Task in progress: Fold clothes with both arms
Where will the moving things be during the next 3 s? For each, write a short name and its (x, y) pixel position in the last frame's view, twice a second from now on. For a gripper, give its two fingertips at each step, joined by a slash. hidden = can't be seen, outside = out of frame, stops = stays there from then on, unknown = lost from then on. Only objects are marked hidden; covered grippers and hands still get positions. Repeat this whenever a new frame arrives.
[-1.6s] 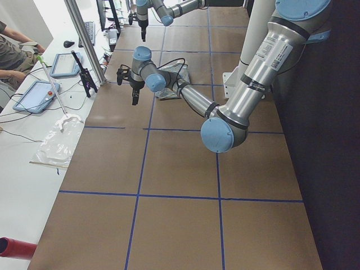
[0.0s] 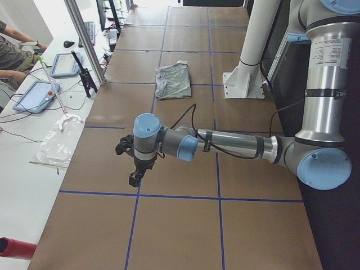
robot's left gripper: (140, 189)/(152, 172) (153, 194)/(162, 176) (154, 191)/(163, 173) (154, 191)/(162, 173) (156, 190)/(159, 171) stops

